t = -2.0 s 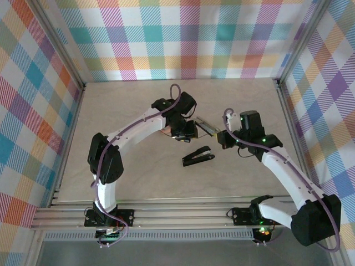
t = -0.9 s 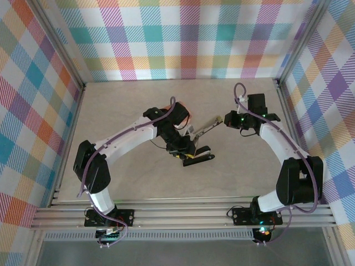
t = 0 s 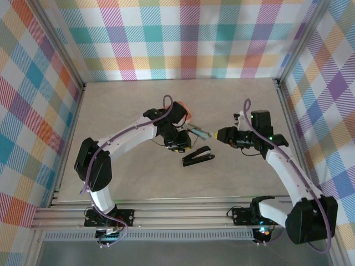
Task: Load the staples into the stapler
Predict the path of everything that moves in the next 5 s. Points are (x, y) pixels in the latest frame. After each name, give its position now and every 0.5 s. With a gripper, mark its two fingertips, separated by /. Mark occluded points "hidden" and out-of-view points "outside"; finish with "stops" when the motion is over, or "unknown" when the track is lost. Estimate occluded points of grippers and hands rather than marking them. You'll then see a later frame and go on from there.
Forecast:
beige stapler: (194, 135) (192, 137) (195, 136) (198, 143) (202, 163) (205, 176) (205, 174) (203, 170) (199, 159) (195, 145) (193, 143)
robot's left gripper: (184, 150)/(189, 149) (181, 146)/(186, 146) (185, 145)/(190, 146) (183, 141)/(191, 142) (181, 130)/(194, 131) (189, 154)/(198, 164) (192, 171)/(200, 183) (193, 173)/(196, 179) (189, 156)/(193, 162) (187, 148)/(192, 153) (187, 148)/(192, 153)
robot's right gripper: (215, 136)/(219, 138) (210, 140)/(216, 146) (198, 143)/(204, 149) (201, 143)/(202, 145) (207, 142)/(207, 143) (212, 150)/(219, 156) (216, 154)/(224, 161) (219, 154)/(227, 161) (213, 144)/(221, 150) (201, 140)/(208, 145) (197, 135)/(200, 138)

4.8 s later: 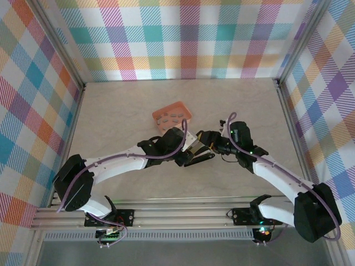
beige stapler: (194, 144) (192, 141) (195, 154) (193, 155) (190, 156) (186, 155) (184, 154) (182, 153) (181, 150) (185, 136) (185, 133)
robot's left gripper: (186, 149)/(191, 154) (184, 144)/(193, 152) (184, 139)/(189, 151) (191, 145)/(192, 157) (193, 147)/(194, 153) (188, 148)/(188, 152) (182, 146)/(183, 150) (181, 146)/(182, 149) (176, 137)/(177, 141) (181, 117)/(182, 120) (178, 112)/(181, 116)
robot's right gripper: (198, 138)/(203, 141) (197, 135)/(200, 136) (196, 148)/(198, 143) (194, 154)/(194, 148) (192, 154)/(192, 148) (195, 157)/(198, 147) (191, 153)/(197, 153) (189, 150)/(192, 151) (199, 153)/(203, 155) (187, 150)/(192, 151) (191, 142)/(198, 136)

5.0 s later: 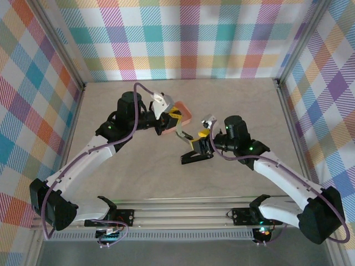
beige stapler: (185, 133) (186, 132) (201, 134) (226, 139) (226, 144) stops
robot's left gripper: (179, 112)/(181, 116) (184, 118)/(185, 122) (179, 107)/(186, 120) (178, 130)/(186, 140) (178, 141)/(186, 150) (169, 139)/(180, 145) (163, 140)/(175, 145) (163, 139)/(175, 144) (171, 141)/(182, 144) (182, 145)/(191, 144) (191, 144)/(197, 144)
robot's right gripper: (191, 142)/(198, 135) (182, 142)/(185, 130) (194, 132)/(194, 131) (224, 133)/(226, 133) (222, 136)/(231, 136) (212, 143)/(224, 147) (200, 151)/(210, 159) (202, 151)/(204, 153) (203, 153)/(203, 153) (201, 151)/(201, 151) (199, 149)/(199, 149)

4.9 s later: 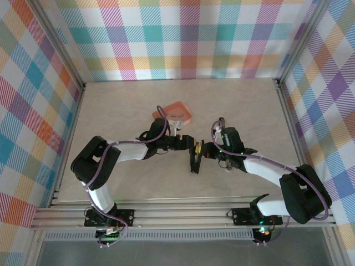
black stapler: (196, 157) (189, 156) (178, 156) (176, 156) (176, 156) (175, 148) (175, 141) (180, 140) (183, 140) (193, 143) (204, 146)
robot's left gripper: (189, 144)/(196, 143) (192, 145)/(193, 145) (183, 143)/(184, 146) (181, 148)/(182, 152) (181, 148)/(182, 152) (178, 133)/(179, 137) (176, 121)/(178, 125) (179, 119)/(181, 123) (182, 116)/(183, 119) (160, 108)/(173, 114) (156, 121)/(170, 124)
robot's right gripper: (200, 149)/(200, 149) (199, 146)/(205, 147) (196, 144)/(201, 147) (191, 149)/(195, 152) (188, 151)/(191, 152) (194, 164)/(197, 166) (186, 151)/(192, 152) (184, 148)/(190, 138) (176, 140)/(177, 138) (197, 139)/(199, 139) (206, 143)/(208, 143)

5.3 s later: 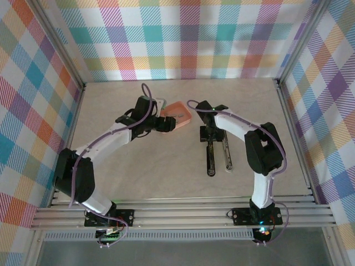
pink staple tray: (172, 117) (172, 117) (172, 117) (175, 123) (180, 132) (183, 137) (183, 137) (183, 140) (184, 143) stops
robot's left gripper: (159, 120)/(173, 122) (170, 116)/(183, 119) (172, 125)/(183, 128) (175, 130)/(185, 133) (184, 145)/(193, 147) (175, 125)/(187, 127) (170, 129)/(180, 129) (168, 138)/(178, 137) (170, 149)/(179, 149) (152, 138)/(166, 136) (136, 147)/(152, 144)
robot's right gripper: (205, 140)/(215, 140) (208, 135)/(219, 137) (209, 143)/(220, 144) (208, 143)/(218, 144) (211, 144)/(221, 146) (204, 143)/(214, 147) (192, 138)/(202, 144) (190, 132)/(198, 137) (189, 132)/(198, 137) (187, 125)/(196, 129) (179, 137)/(187, 141)

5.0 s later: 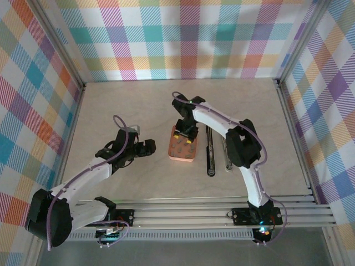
robot's left gripper: (136, 147)/(152, 144) (134, 150)/(150, 148) (134, 150)/(150, 148) (134, 150)/(150, 148) (134, 150)/(150, 148) (143, 146)/(158, 145) (154, 144)/(168, 147) stops
robot's right gripper: (179, 137)/(187, 140) (183, 139)/(189, 142) (185, 142)/(190, 144) (186, 142)/(190, 144) (188, 142)/(189, 143) (193, 136)/(195, 136) (211, 154)/(213, 154) (210, 163)/(213, 163) stops

